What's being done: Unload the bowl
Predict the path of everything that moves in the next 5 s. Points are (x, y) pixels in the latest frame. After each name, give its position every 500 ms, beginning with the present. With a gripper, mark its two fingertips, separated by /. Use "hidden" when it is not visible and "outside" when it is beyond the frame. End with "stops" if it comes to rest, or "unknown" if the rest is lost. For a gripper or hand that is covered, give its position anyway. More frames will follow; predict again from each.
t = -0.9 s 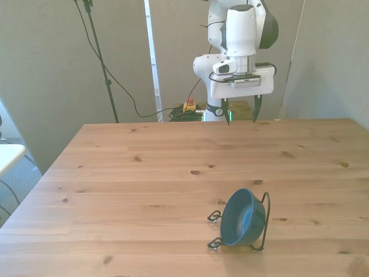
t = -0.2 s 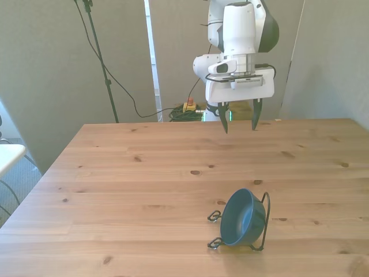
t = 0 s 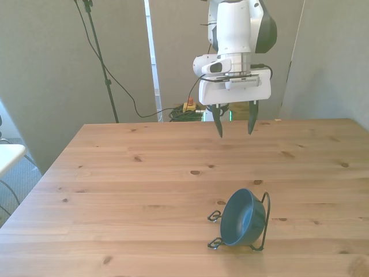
blue bowl: (243, 218) (243, 218) (243, 218) (243, 218) (243, 218) (243, 218) (243, 218) (243, 216) (239, 198) (239, 169) (231, 149)
gripper: (222, 135)/(248, 132) (212, 148)/(241, 144) (217, 178)/(247, 167) (228, 196)/(255, 181) (235, 206)/(261, 189) (241, 205)/(261, 190) (244, 198)/(252, 192) (247, 193)/(247, 193) (258, 177)/(258, 176) (263, 144)/(263, 144) (248, 136)/(248, 136)

